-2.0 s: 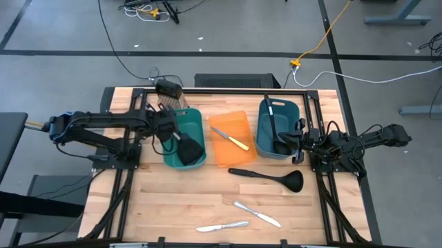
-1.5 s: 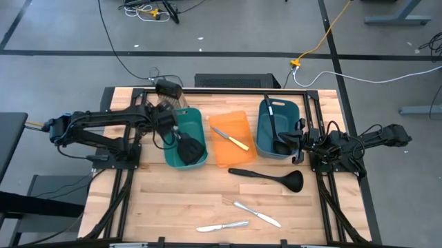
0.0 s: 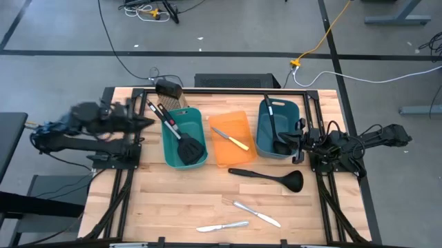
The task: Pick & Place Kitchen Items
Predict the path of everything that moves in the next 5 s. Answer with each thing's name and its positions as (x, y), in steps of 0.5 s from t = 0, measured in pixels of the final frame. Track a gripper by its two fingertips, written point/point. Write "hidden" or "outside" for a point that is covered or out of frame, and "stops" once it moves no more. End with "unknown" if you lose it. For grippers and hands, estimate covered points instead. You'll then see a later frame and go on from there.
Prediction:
robot's left gripper: (155, 121)/(155, 121) (172, 136)/(172, 136) (164, 136)/(164, 136) (170, 141)/(170, 141) stops
robot's right gripper: (279, 134)/(279, 134) (278, 135)/(279, 134) (278, 135)/(278, 134) (278, 135)/(278, 135) (277, 133)/(277, 133) (258, 146)/(259, 142) (251, 173)/(252, 164) (257, 181)/(259, 173) (257, 181)/(259, 171) (257, 182)/(258, 177) (256, 179)/(256, 177)

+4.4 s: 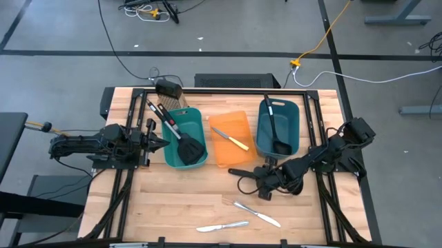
black ladle: (272, 179) (270, 178) (273, 166) (288, 154) (294, 153) (296, 152) (301, 140) (294, 123) (285, 115) (277, 119) (273, 124)
robot's right gripper: (256, 182)/(258, 175) (257, 180)/(258, 177) (257, 166)/(257, 164) (281, 151)/(281, 149) (290, 149)/(289, 147) (288, 151)/(288, 149) (296, 139)/(296, 137) (287, 111)/(288, 109) (278, 104)/(279, 102) (267, 107)/(268, 106) (260, 112)/(262, 111)

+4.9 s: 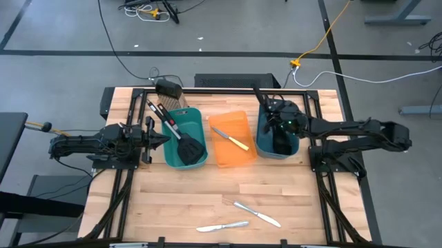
robot's right gripper: (261, 110)/(263, 109) (260, 115)/(261, 114) (258, 118)/(261, 116) (257, 116)/(260, 113) (271, 107)/(272, 105) (302, 113)/(302, 113) (298, 129)/(298, 129) (289, 133)/(288, 133) (272, 141)/(272, 141) (255, 171)/(255, 167) (248, 200)/(249, 193)

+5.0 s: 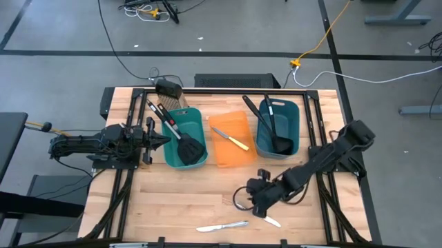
silver table knife: (258, 214) (258, 214) (258, 214) (259, 210) (257, 207) (256, 204) stops
robot's left gripper: (171, 139)/(171, 140) (171, 139)/(171, 140) (171, 139)/(171, 140) (171, 139)/(171, 140) (171, 139)/(171, 140) (171, 139)/(171, 140) (171, 140)/(171, 141) (182, 154)/(182, 154) (219, 176)/(219, 176) (240, 191)/(237, 198) (238, 191)/(234, 201)
robot's right gripper: (248, 200)/(249, 193) (244, 210)/(246, 202) (246, 212)/(248, 204) (250, 208)/(251, 203) (247, 204)/(247, 202) (244, 203)/(244, 201) (243, 202)/(243, 201) (253, 199)/(253, 198) (266, 208)/(266, 208) (269, 211)/(269, 211) (279, 211)/(279, 211)

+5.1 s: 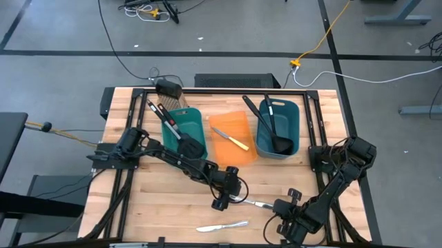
silver table knife: (254, 203) (254, 203) (253, 205) (252, 207) (251, 209) (251, 209) (249, 207) (247, 202) (247, 198) stops
robot's left gripper: (238, 191)/(234, 201) (238, 191)/(234, 201) (233, 192)/(229, 202) (233, 191)/(229, 200) (232, 191)/(227, 200) (224, 193)/(220, 200) (223, 194)/(221, 197) (223, 188)/(221, 191) (228, 185)/(226, 188) stops
robot's right gripper: (279, 211)/(279, 211) (276, 210)/(276, 210) (275, 211)/(276, 211) (272, 214)/(272, 214) (268, 215)/(268, 215) (268, 214)/(268, 214) (267, 214)/(267, 214) (265, 210)/(265, 210) (265, 209)/(265, 209) (261, 208)/(262, 206) (246, 201)/(251, 189)

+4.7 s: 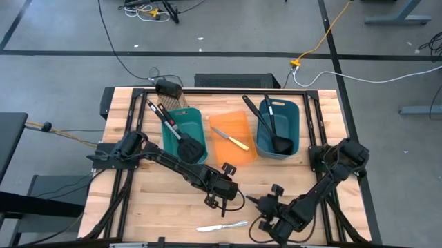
silver table knife: (247, 197) (246, 196) (246, 189) (245, 171) (235, 143) (223, 119) (225, 129) (227, 138) (228, 145) stops
robot's left gripper: (230, 185)/(228, 188) (230, 184)/(228, 187) (230, 180)/(229, 183) (229, 164)/(227, 167) (220, 132)/(219, 135) (207, 111)/(206, 114) (213, 118)/(210, 121) (217, 125)/(214, 128) (215, 125)/(214, 125) (207, 116)/(206, 117) (182, 160)/(182, 160)
robot's right gripper: (256, 207)/(258, 201) (242, 199)/(247, 186) (244, 192)/(249, 181) (251, 198)/(256, 186) (261, 205)/(262, 203) (259, 204)/(259, 204) stops

